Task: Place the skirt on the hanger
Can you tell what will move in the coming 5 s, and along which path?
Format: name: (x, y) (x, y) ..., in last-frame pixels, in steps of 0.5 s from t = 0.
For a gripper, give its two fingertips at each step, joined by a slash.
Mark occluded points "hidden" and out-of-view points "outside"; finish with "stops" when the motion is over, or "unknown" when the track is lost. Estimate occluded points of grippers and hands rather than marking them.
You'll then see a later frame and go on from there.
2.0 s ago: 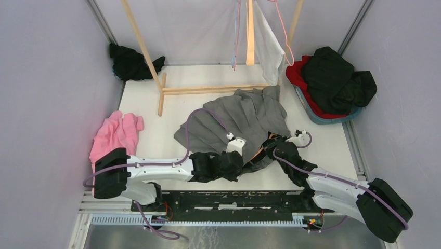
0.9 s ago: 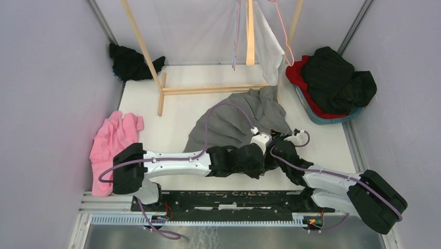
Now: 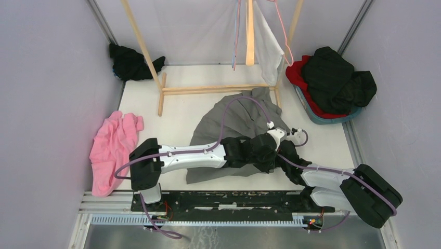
grey pleated skirt: (236, 137) (235, 138) (235, 139) (232, 142) (227, 144) (216, 149) (204, 155) (198, 158) (198, 158) (203, 158) (214, 154)
orange hanger: hidden hidden hidden (254, 140) (250, 139) (241, 136) (232, 132) (227, 131) (228, 130) (235, 126) (241, 119)
robot's left gripper: (273, 166)/(273, 166) (270, 155)/(271, 155) (269, 152)/(273, 154) (268, 138)/(275, 141) (237, 99)/(244, 100) (226, 104)/(232, 104) (199, 105)/(205, 104) (192, 111)/(198, 110) (189, 117)/(193, 116) (186, 119)/(189, 118) (185, 118)/(189, 117)
robot's right gripper: (257, 140)/(257, 141) (256, 141)/(257, 142) (257, 142)/(257, 142) (255, 143)/(256, 144) (253, 145)/(254, 146) (232, 143)/(232, 144) (223, 143)/(224, 144) (223, 146)/(224, 147) (224, 147)/(224, 147) (237, 145)/(237, 145) (245, 143)/(246, 143)

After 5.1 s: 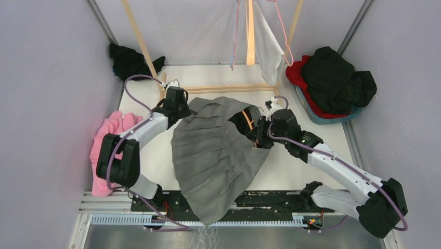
grey pleated skirt: (218, 153) (225, 151) (225, 140) (210, 107) (203, 84) (203, 66) (205, 106) (205, 105) (203, 107) (197, 107) (195, 105)
orange hanger: (242, 117) (236, 114) (223, 106) (201, 78) (197, 56) (200, 41) (197, 74) (200, 72) (196, 78) (194, 80) (196, 81)
robot's left gripper: (185, 112)/(189, 111) (183, 102)/(188, 100) (180, 98)/(185, 96) (166, 86)/(171, 84) (163, 89)/(168, 87) (180, 78)/(185, 77) (188, 63)/(192, 61) (195, 75)/(199, 71) (197, 74)/(200, 69) (199, 72)/(200, 71) (200, 74)/(200, 73)
robot's right gripper: (246, 136)/(247, 136) (241, 133)/(242, 132) (233, 128)/(235, 127) (212, 97)/(213, 96) (212, 67)/(214, 67) (206, 58)/(208, 58) (205, 93)/(206, 92) (208, 89)/(209, 88) (203, 93)/(204, 93) (201, 99)/(202, 98) (209, 96)/(212, 94)

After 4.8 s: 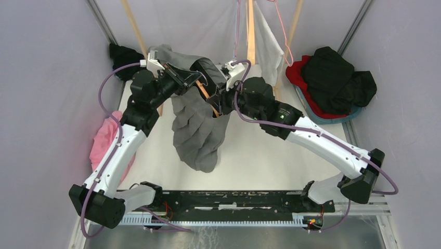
grey pleated skirt: (196, 105) (195, 105) (195, 105) (194, 105) (195, 104) (195, 103) (196, 103) (196, 103) (196, 103) (198, 90) (204, 70)
orange hanger: (196, 81) (196, 82) (195, 82) (195, 81) (196, 81) (196, 81) (196, 81) (196, 81) (196, 81) (197, 63) (204, 35)
robot's left gripper: (200, 73)/(201, 73) (199, 74)/(200, 74) (200, 74)/(200, 74) (199, 74)/(200, 73) (199, 73)/(199, 73) (199, 73)/(199, 72) (200, 73)/(200, 73) (200, 73)/(200, 73) (200, 73)/(200, 72) (198, 65)/(201, 61) (178, 54)/(186, 49)
robot's right gripper: (207, 99)/(210, 97) (207, 98)/(211, 95) (203, 102)/(207, 99) (203, 101)/(207, 98) (200, 100)/(206, 97) (206, 105)/(212, 101) (207, 103)/(216, 97) (202, 100)/(210, 94) (206, 95)/(208, 93) (209, 89)/(210, 88) (216, 57)/(217, 57)

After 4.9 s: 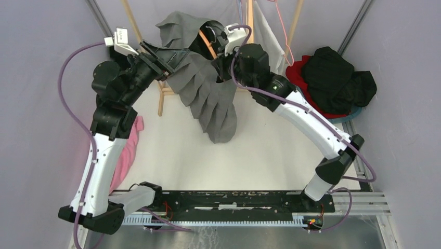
grey pleated skirt: (202, 74) (216, 43) (207, 38) (208, 33) (209, 31) (210, 34) (226, 45) (231, 51) (224, 52) stops
orange hanger: (203, 39) (211, 13) (222, 7) (226, 6) (227, 7) (223, 8) (220, 5) (224, 10) (222, 13) stops
robot's left gripper: (181, 54)/(188, 49) (174, 70)/(184, 66) (175, 86)/(186, 83) (176, 90)/(187, 86) (177, 90)/(188, 86) (178, 92)/(189, 88) (178, 92)/(188, 89) (178, 94)/(188, 91) (180, 99)/(191, 97) (186, 112)/(199, 109) (191, 117)/(203, 114)
robot's right gripper: (214, 60)/(215, 60) (218, 36)/(219, 36) (221, 18)/(222, 17) (226, 7)/(227, 7) (224, 7)/(225, 7) (219, 12)/(220, 12) (221, 19)/(227, 19) outside (338, 18)/(357, 26) (324, 71)/(334, 78) (330, 79)/(342, 87)

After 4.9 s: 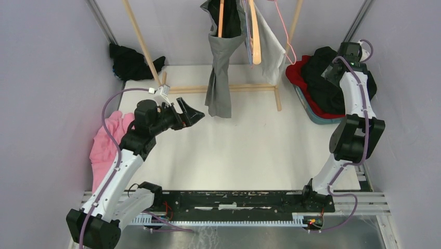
black skirt: (337, 83) (337, 83) (336, 82) (334, 80) (338, 93) (320, 113) (288, 127) (274, 137) (274, 142) stops
robot's left gripper: (190, 117)/(203, 114) (191, 118)/(204, 114) (191, 118)/(204, 114) (191, 117)/(204, 114) (190, 117)/(202, 114) (190, 119)/(202, 117) (192, 119)/(203, 119) (196, 126)/(206, 125) (197, 131)/(207, 129) (206, 148)/(217, 145) (215, 146)/(227, 144)
robot's right gripper: (329, 78)/(340, 86) (333, 91)/(344, 99) (330, 91)/(331, 93) (340, 63)/(340, 63) (357, 45)/(357, 45) (346, 42)/(346, 42) (325, 41)/(325, 41) (278, 86)/(278, 86) (293, 102)/(298, 104) (292, 98)/(303, 102) (284, 103)/(294, 106)

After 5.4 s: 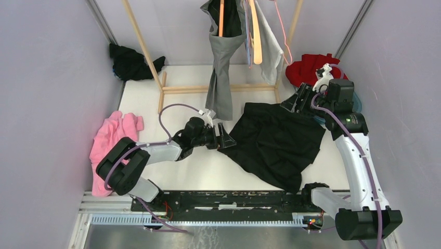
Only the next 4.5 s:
black skirt: (275, 143) (275, 143) (276, 143) (283, 145) (285, 147) stops
robot's left gripper: (225, 143)/(235, 142) (219, 141)/(231, 140) (221, 144)/(232, 143) (239, 150)/(239, 150) (249, 152)/(249, 152) (239, 161)/(242, 162) (226, 158)/(230, 158) stops
robot's right gripper: (282, 103)/(291, 106) (280, 104)/(289, 107) (279, 104)/(288, 106) (274, 108)/(282, 110) (254, 126)/(260, 125) (251, 131)/(259, 127) (250, 133)/(257, 128) (250, 133)/(257, 128) (253, 132)/(259, 128) (258, 128)/(258, 128)

